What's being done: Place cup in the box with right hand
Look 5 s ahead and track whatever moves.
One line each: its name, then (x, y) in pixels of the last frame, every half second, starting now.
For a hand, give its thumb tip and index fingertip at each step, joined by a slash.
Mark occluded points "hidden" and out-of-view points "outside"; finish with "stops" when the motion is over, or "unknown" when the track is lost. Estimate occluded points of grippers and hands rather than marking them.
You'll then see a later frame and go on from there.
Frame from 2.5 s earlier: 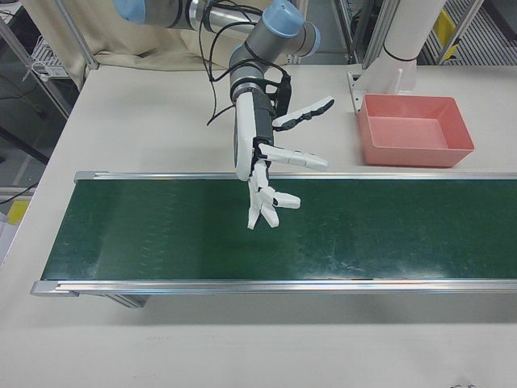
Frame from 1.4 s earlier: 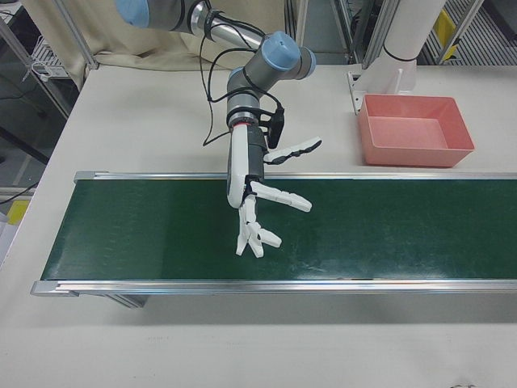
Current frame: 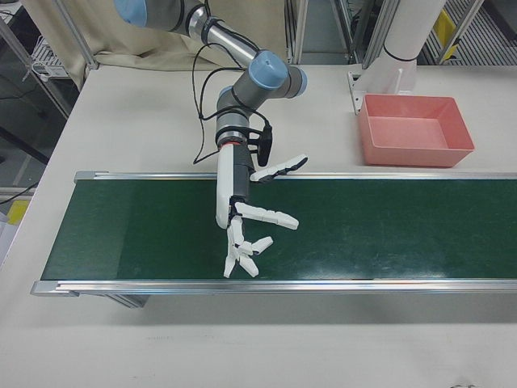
five-fingered robot hand: (306, 158)/(297, 226) (303, 166)/(292, 229) (301, 167)/(289, 229) (299, 163)/(287, 228) (298, 159)/(285, 226) (299, 158)/(286, 225) (299, 158)/(287, 225) (300, 158)/(288, 224) (300, 158)/(288, 224) (301, 158)/(288, 224) (302, 153)/(290, 219)

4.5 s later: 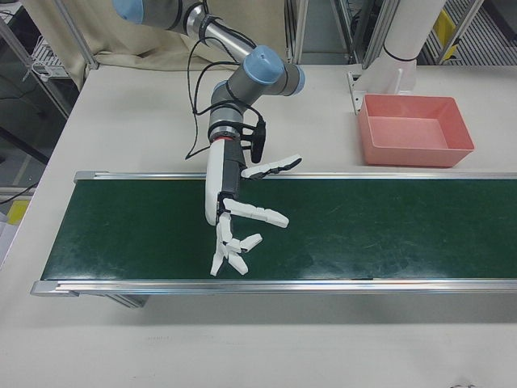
five-fingered robot hand: (301, 158)/(288, 224) (302, 153)/(290, 219) (304, 147)/(293, 215) (306, 144)/(295, 211) (308, 141)/(297, 208) (312, 141)/(302, 207) (313, 139)/(304, 206) (314, 125)/(306, 193) (315, 81)/(306, 150) (316, 38)/(305, 107) (336, 105)/(331, 175)

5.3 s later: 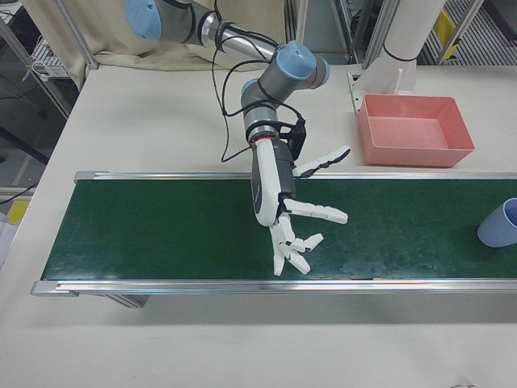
blue plastic cup: (507, 223) (492, 223) (477, 223) (462, 222) (445, 222) (428, 222) (411, 222) (394, 222) (377, 222) (360, 222) (350, 222)
five-fingered robot hand: (349, 149)/(347, 219) (345, 161)/(342, 229) (341, 173)/(337, 240) (338, 186)/(332, 250) (344, 186)/(339, 249) (350, 187)/(346, 249) (356, 188)/(352, 248) (359, 188)/(355, 248) (360, 187)/(357, 248) (360, 187)/(357, 248) (356, 190)/(358, 245)

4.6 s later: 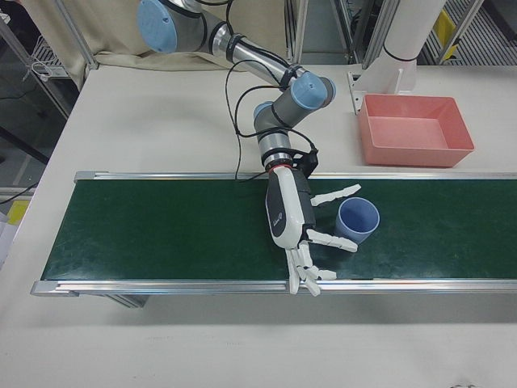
blue plastic cup: (356, 221) (348, 222) (340, 223) (374, 165) (416, 110) (442, 82) (433, 88) (424, 95) (412, 117) (406, 130) (409, 131)
five-fingered robot hand: (360, 187)/(357, 248) (355, 191)/(358, 244) (350, 196)/(359, 240) (371, 139)/(396, 180) (408, 86)/(443, 120) (437, 60)/(471, 88) (431, 64)/(458, 96) (427, 67)/(447, 104) (437, 60)/(447, 104) (435, 50)/(443, 99) (418, 34)/(433, 86)

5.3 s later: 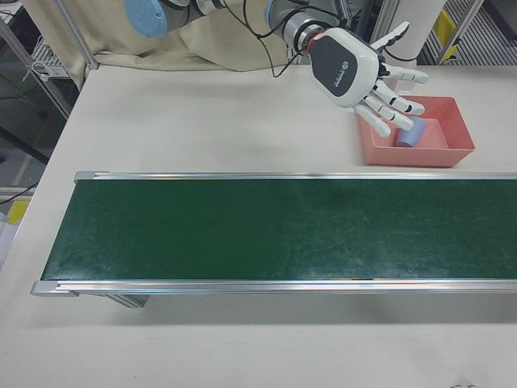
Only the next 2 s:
blue plastic cup: (411, 132) (427, 139) (440, 146) stops
five-fingered robot hand: (408, 24)/(427, 78) (321, 75)/(328, 137) (229, 118)/(225, 184) (113, 112)/(108, 158) (6, 107)/(0, 133)

